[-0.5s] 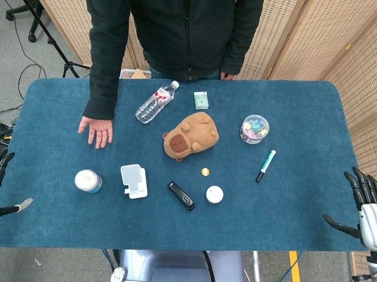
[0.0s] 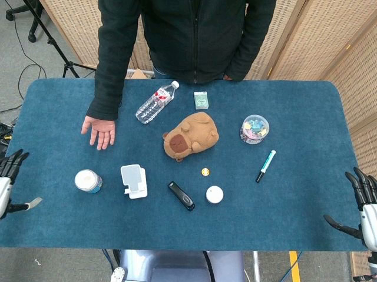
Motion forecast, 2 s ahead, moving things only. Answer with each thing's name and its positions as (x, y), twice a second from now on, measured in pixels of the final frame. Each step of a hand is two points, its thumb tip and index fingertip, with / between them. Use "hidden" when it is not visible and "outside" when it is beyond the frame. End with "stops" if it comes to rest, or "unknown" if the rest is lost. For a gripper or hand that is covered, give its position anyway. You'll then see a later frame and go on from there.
white jar with blue label: (88, 181) (88, 181) (88, 182) (83, 151) (86, 137)
left robot hand: (41, 199)/(29, 153) (84, 201)/(88, 160) (92, 192)/(95, 172) (89, 162)/(89, 141) (92, 148)/(91, 126)
right robot hand: (324, 216)/(346, 172) (329, 213)/(353, 171) stops

